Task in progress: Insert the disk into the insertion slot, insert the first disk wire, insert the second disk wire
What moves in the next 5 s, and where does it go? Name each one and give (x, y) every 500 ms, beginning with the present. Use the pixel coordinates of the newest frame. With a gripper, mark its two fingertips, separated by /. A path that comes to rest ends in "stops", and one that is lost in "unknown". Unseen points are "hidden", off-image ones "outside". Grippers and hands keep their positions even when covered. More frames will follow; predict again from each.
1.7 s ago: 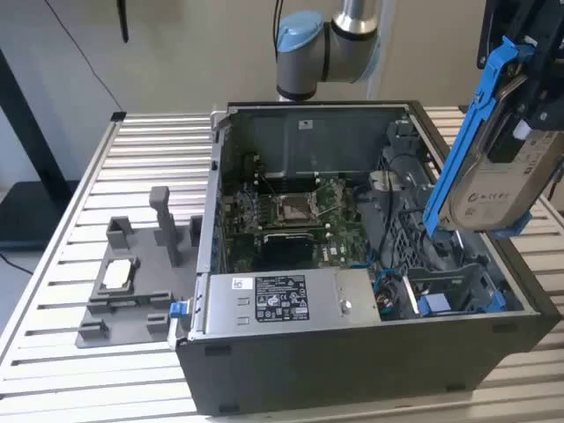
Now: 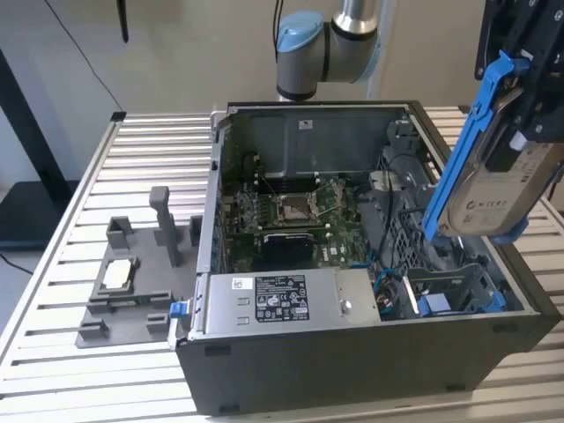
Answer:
hard disk in blue caddy: (516, 158) (514, 164) (512, 170) (510, 176) (508, 181) (506, 186) (504, 191) (501, 198) (497, 205) (493, 211) (490, 216)
black Robotiq gripper: (493, 158)/(499, 170) (491, 164)/(497, 176) (489, 169)/(495, 182) (487, 175)/(494, 188) (486, 181)/(492, 193) (485, 186)/(491, 199) (484, 191)/(489, 204) (481, 198)/(486, 211) (478, 205)/(483, 217) (475, 211)/(480, 223) (472, 217)/(478, 229)

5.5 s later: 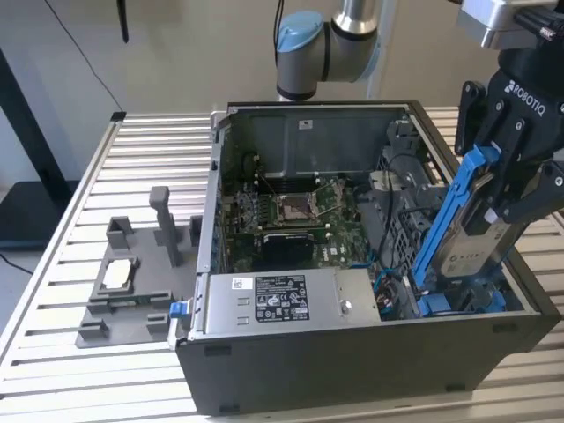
hard disk in blue caddy: (487, 221) (485, 225) (482, 229) (480, 233) (478, 237) (475, 242) (473, 247) (471, 251) (469, 254) (467, 258) (465, 261)
black Robotiq gripper: (470, 222)/(475, 234) (467, 226)/(473, 238) (466, 229)/(472, 242) (465, 233)/(471, 245) (463, 237)/(468, 249) (461, 241)/(466, 254) (459, 246)/(464, 258) (458, 250)/(462, 262) (458, 252)/(462, 265) (457, 255)/(461, 267) (457, 258)/(461, 270)

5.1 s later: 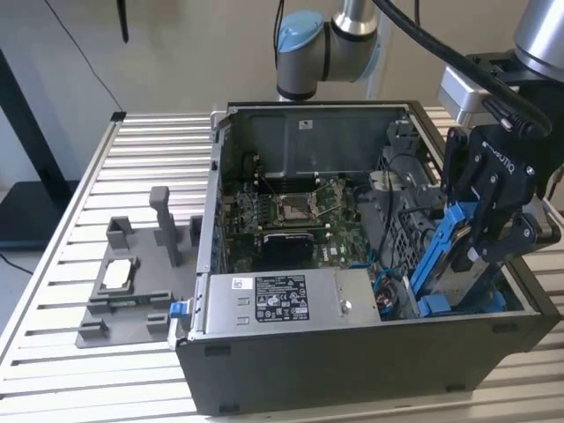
hard disk in blue caddy: (464, 262) (464, 261) (464, 261) (464, 260) (464, 260) (463, 260) (463, 259) (459, 262) (447, 288) (440, 304) (440, 304)
black Robotiq gripper: (457, 258)/(461, 271) (456, 258)/(460, 270) (456, 257)/(460, 269) (455, 256)/(460, 269) (455, 256)/(459, 268) (454, 254)/(458, 266) (452, 252)/(457, 263) (449, 248)/(457, 264) (445, 240)/(458, 265) (443, 237)/(459, 265) (443, 231)/(460, 258)

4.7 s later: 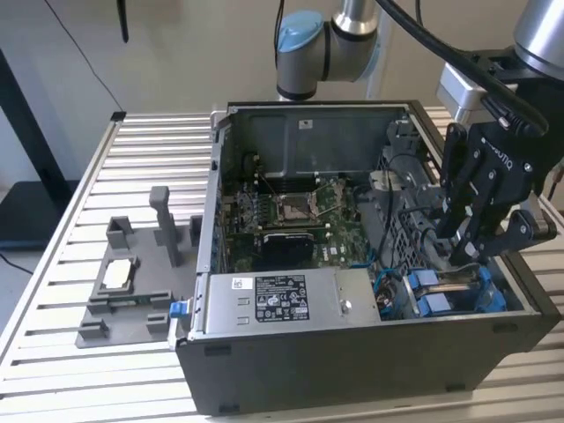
black Robotiq gripper: (443, 237)/(459, 265) (442, 227)/(459, 253) (437, 218)/(456, 239) (436, 217)/(453, 233) (436, 217)/(451, 227) (435, 217)/(449, 221) (435, 217)/(448, 222) (434, 218)/(448, 223) (434, 218)/(448, 224) (435, 218)/(445, 222) (436, 218)/(443, 220)

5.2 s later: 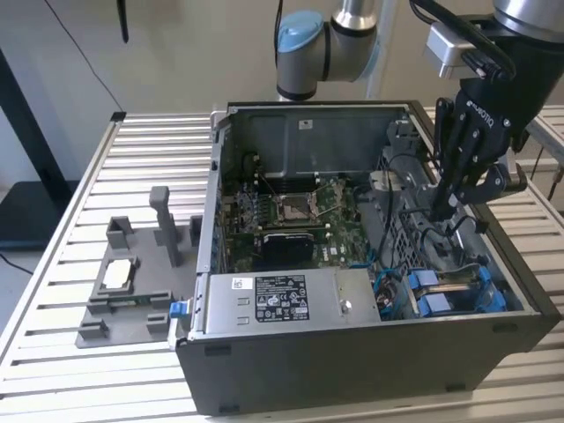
black disk cable: (418, 211) (418, 211) (418, 211) (418, 212) (419, 214) (421, 215) (422, 216) (424, 218) (427, 218) (429, 219) (431, 220)
black Robotiq gripper: (436, 219)/(441, 219) (436, 219)/(441, 219) (436, 219)/(441, 219) (436, 222)/(441, 223) (437, 225)/(442, 227) (439, 229)/(444, 231) (441, 233)/(446, 234) (443, 236)/(449, 238) (447, 241)/(452, 243) (450, 244)/(456, 246) (453, 247)/(458, 249)

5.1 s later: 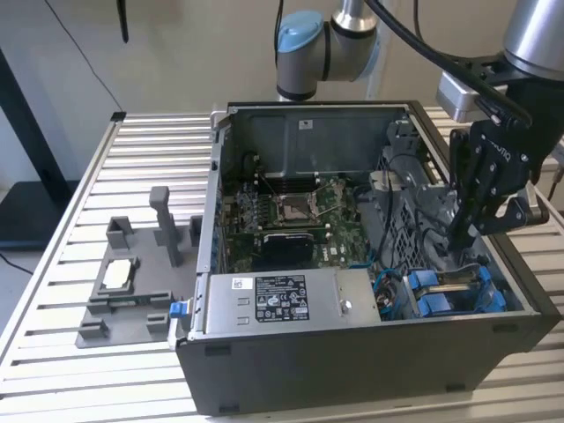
black disk cable: (432, 220) (433, 221) (435, 222) (437, 223) (438, 223) (439, 224) (440, 225) (441, 226) (443, 227) stops
black Robotiq gripper: (453, 248)/(458, 249) (455, 250)/(460, 252) (457, 252)/(462, 254) (458, 254)/(463, 256) (458, 256)/(464, 258) (459, 258)/(464, 260) (459, 260)/(465, 262) (460, 262)/(465, 263) (461, 264)/(466, 266) (461, 268)/(466, 270) (461, 271)/(466, 272)

